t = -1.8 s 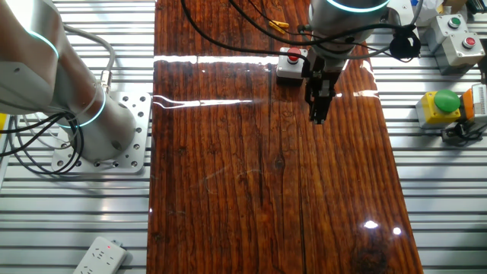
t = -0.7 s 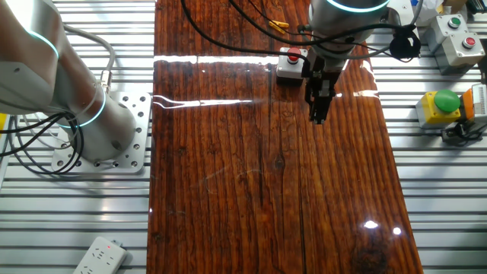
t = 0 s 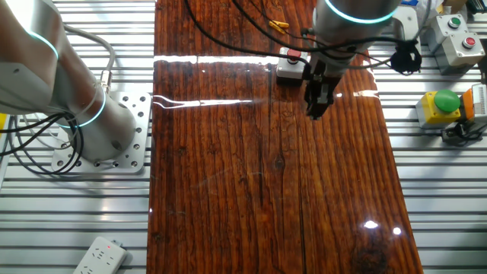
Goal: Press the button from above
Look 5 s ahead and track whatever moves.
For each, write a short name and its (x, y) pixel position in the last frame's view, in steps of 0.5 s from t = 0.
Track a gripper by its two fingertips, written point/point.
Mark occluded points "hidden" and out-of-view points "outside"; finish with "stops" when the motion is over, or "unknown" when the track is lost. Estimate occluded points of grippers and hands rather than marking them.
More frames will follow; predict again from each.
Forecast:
gripper: (311, 85)/(310, 117) (312, 95)/(311, 105) (313, 96)/(313, 99) (313, 96)/(313, 99) (313, 96)/(313, 99) (313, 96)/(313, 99) (303, 91)/(303, 91) (282, 81)/(282, 81) (280, 77)/(280, 77) (282, 77)/(282, 77) (286, 76)/(286, 76)

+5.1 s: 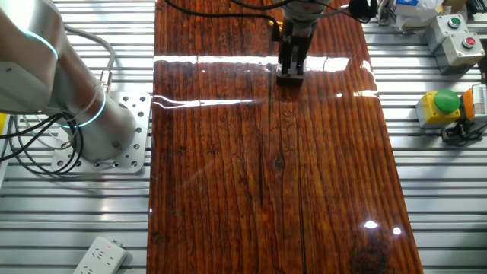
gripper: (286, 76)/(286, 76) (292, 76)/(292, 76) (300, 78)/(300, 78) (307, 78)/(307, 78) (315, 76)/(315, 76) (319, 73)/(319, 73) (316, 67)/(316, 67) (313, 63)/(313, 63) (306, 60)/(306, 60) (303, 57)/(303, 57) (303, 56)/(303, 58)

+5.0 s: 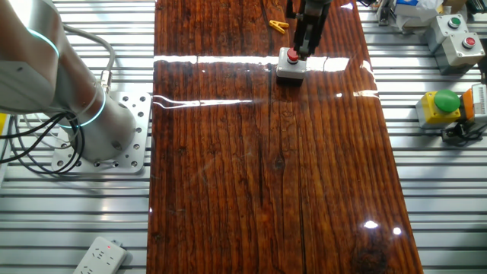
gripper: (303, 56)/(303, 58) (305, 51)/(302, 63) (307, 44)/(301, 69) (310, 42)/(304, 70) (313, 43)/(307, 71) (310, 41)/(304, 68) (305, 43)/(298, 70) (304, 45)/(297, 72) (303, 48)/(297, 74) (303, 50)/(296, 76) (302, 53)/(296, 79)

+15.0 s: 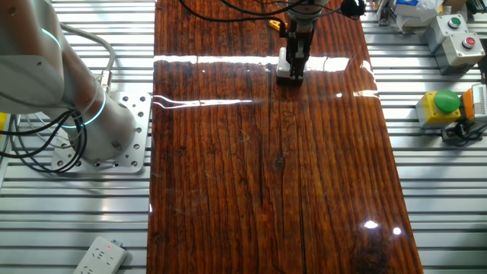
gripper: (294, 52)/(294, 78) (294, 52)/(295, 79) (296, 54)/(296, 81) (296, 55)/(296, 81) (296, 55)/(297, 82) (297, 58)/(298, 82) (296, 59)/(297, 80) (294, 53)/(295, 79) (293, 51)/(294, 77) (293, 61)/(294, 82) (290, 76)/(291, 92)

